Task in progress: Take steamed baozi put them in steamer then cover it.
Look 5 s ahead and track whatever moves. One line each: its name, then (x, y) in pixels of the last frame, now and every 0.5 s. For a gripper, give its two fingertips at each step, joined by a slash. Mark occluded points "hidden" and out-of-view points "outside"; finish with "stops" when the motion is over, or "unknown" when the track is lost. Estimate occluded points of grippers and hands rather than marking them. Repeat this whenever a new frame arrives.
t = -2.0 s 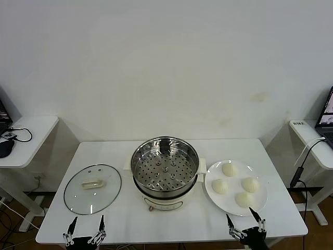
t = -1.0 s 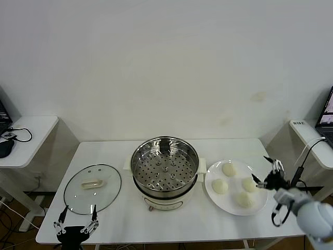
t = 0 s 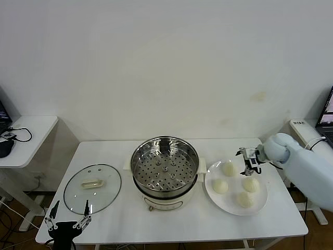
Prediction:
white baozi: (229, 169) (229, 169) (229, 169) (230, 166) (230, 150) (207, 132) (183, 133) (168, 147) (162, 151) stops
robot's left gripper: (58, 202)/(87, 201) (57, 203)/(86, 202) (57, 203)/(86, 201) (58, 202)/(86, 201) (62, 199)/(90, 199) (60, 197)/(88, 196) (57, 195)/(85, 194) (55, 195)/(83, 193) (55, 195)/(84, 193) (58, 194)/(86, 192) (58, 190)/(86, 189)
robot's right gripper: (234, 159)/(238, 176) (231, 160)/(235, 176) (230, 163)/(233, 176) (231, 160)/(234, 172) (229, 136)/(232, 149) (196, 118)/(201, 133) (171, 134)/(179, 147) (161, 144)/(173, 153) (157, 146)/(170, 153) (157, 140)/(173, 150) (185, 126)/(197, 144)

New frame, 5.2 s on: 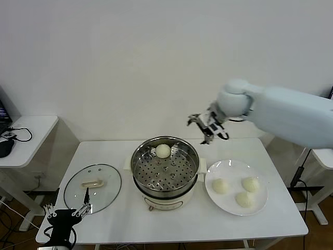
white baozi: (220, 186) (220, 186) (220, 186) (220, 186) (220, 186) (223, 179) (222, 158) (201, 143) (165, 150) (149, 160) (146, 164)
robot's left gripper: (59, 189)/(87, 188) (58, 189)/(85, 188) (56, 191)/(84, 190) (56, 192)/(84, 191) (57, 193)/(84, 191) (56, 192)/(84, 190) (58, 188)/(86, 187) (55, 184)/(83, 183) (50, 183)/(79, 181) stops
robot's right gripper: (204, 130)/(214, 148) (225, 153)/(232, 172) (225, 169)/(230, 188) (218, 177)/(223, 194) (218, 179)/(221, 194) (222, 172)/(226, 185) (221, 144)/(225, 158) (190, 130)/(193, 145) (158, 146)/(160, 160) (145, 156)/(147, 170) (148, 151)/(151, 170)

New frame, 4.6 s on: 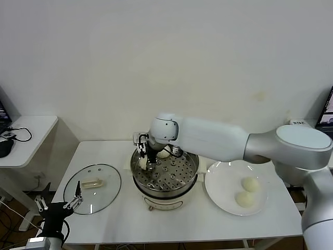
white baozi: (245, 199) (245, 199) (245, 199) (245, 199) (245, 199) (245, 199) (245, 199) (245, 195) (243, 176) (218, 135) (183, 154)
robot's right gripper: (145, 157)/(147, 171) (152, 148)/(156, 166) (193, 140)/(200, 159) (231, 161)/(240, 181) (244, 182)/(252, 202) (247, 191)/(255, 210) (244, 191)/(249, 208) (242, 191)/(247, 204) (241, 163)/(244, 176) (210, 129)/(214, 143) (170, 149)/(178, 161)

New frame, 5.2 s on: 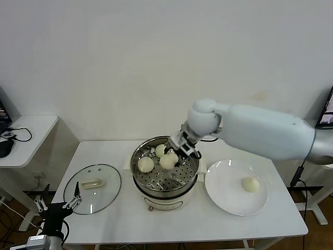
white baozi: (169, 161) (162, 177) (160, 182) stops
white baozi: (250, 184) (250, 184) (250, 184) (250, 184) (250, 184) (250, 184) (250, 184) (250, 184) (249, 183) (252, 176) (238, 149)
robot's left gripper: (49, 185)/(77, 182) (49, 186)/(77, 183) (50, 186)/(78, 183) (49, 185)/(77, 182) (52, 184)/(79, 182) (53, 184)/(81, 183) (53, 188)/(81, 186) (54, 188)/(81, 187) (54, 189)/(81, 188) (55, 188)/(82, 187) (57, 186)/(84, 185)
robot's right gripper: (164, 159)/(174, 171) (156, 174)/(168, 183) (153, 177)/(169, 187) (160, 159)/(177, 173) (202, 140)/(210, 159) (239, 156)/(244, 175) (254, 171)/(258, 189) (252, 176)/(255, 193) (249, 177)/(252, 192) (252, 169)/(254, 183) (234, 140)/(236, 155)

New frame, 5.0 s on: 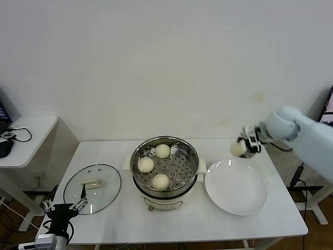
white baozi: (238, 149) (199, 138) (177, 154) (176, 164) stops
robot's left gripper: (57, 186)/(84, 185) (55, 185)/(82, 184) (52, 185)/(79, 183) (53, 185)/(80, 183) (52, 185)/(80, 183) (53, 185)/(80, 183) (52, 185)/(79, 183) (53, 186)/(80, 184) (59, 181)/(85, 185) (74, 177)/(86, 189) (81, 174)/(87, 187)
robot's right gripper: (234, 140)/(236, 155) (197, 133)/(199, 149) (179, 150)/(180, 165) (177, 159)/(178, 174) (179, 160)/(180, 175) (181, 154)/(182, 173) (177, 141)/(175, 161) (182, 126)/(170, 145) (228, 138)/(207, 148) (275, 165)/(251, 167) (287, 178)/(261, 179)

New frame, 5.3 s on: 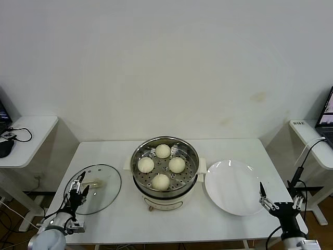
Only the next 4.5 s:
glass lid with cream handle: (93, 189) (93, 189) (93, 189) (91, 189) (87, 186) (82, 173) (93, 164) (115, 161) (136, 160) (157, 159)
robot's left gripper: (84, 172)/(88, 185) (86, 168)/(90, 181) (85, 165)/(90, 178) (87, 168)/(90, 175) (84, 169)/(85, 170) (75, 156)/(76, 158) (86, 138)/(86, 140) (116, 141)/(117, 143) (137, 137)/(138, 139) (155, 137)/(156, 138)
robot's right gripper: (287, 182)/(261, 182) (286, 185)/(260, 186) (283, 187)/(258, 187) (279, 187)/(255, 188) (278, 186)/(254, 187) (273, 184)/(248, 186) (269, 184)/(245, 186) (264, 185)/(240, 188) (255, 186)/(233, 191) (251, 188)/(229, 192)

